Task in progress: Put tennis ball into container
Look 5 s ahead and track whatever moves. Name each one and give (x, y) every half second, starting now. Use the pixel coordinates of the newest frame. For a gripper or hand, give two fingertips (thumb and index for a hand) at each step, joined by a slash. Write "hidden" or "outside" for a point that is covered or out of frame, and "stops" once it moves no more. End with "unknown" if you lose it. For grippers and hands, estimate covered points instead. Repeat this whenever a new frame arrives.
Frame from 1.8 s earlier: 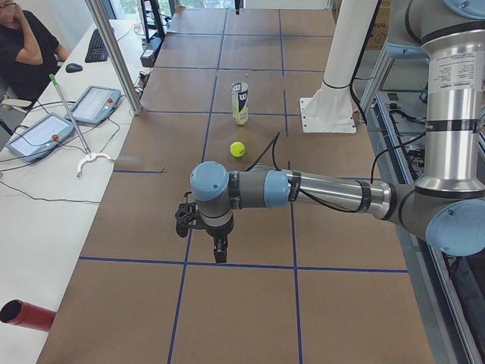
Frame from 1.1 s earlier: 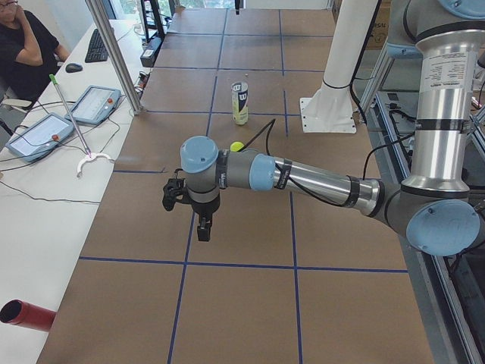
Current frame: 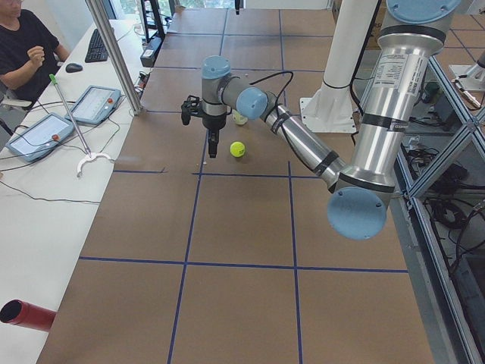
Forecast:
yellow tennis ball: (237, 149) (237, 149) (237, 149) (237, 149) (237, 149) (237, 149) (237, 139) (237, 122) (237, 100) (237, 79) (238, 75)
person's hand: (39, 49)/(43, 49) (46, 65)/(52, 68) (52, 80)/(61, 86) stops
robot's left gripper: (215, 151)/(216, 134) (224, 136)/(225, 121) (227, 144)/(227, 129) (234, 151)/(234, 137) (239, 156)/(239, 142) (240, 155)/(240, 142) (240, 147)/(240, 138) (239, 123)/(239, 115) (245, 88)/(244, 79) (243, 76)/(242, 67) (237, 82)/(237, 73)

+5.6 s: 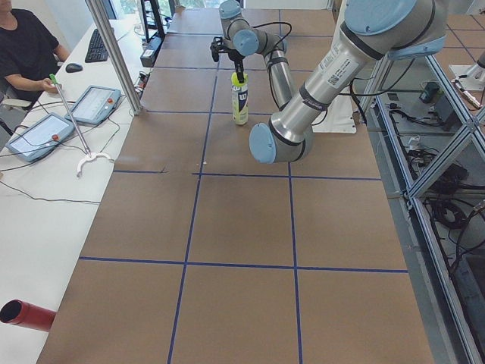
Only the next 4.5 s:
yellow tennis ball: (239, 80) (239, 85) (239, 89) stops
robot's left gripper: (242, 84)/(241, 75) (244, 84)/(243, 69) (239, 82)/(238, 66) (214, 111)/(215, 95) (187, 188)/(197, 169) (192, 267)/(204, 242) (213, 287)/(220, 260) (220, 279)/(223, 251) (216, 276)/(218, 248) (214, 274)/(216, 247)

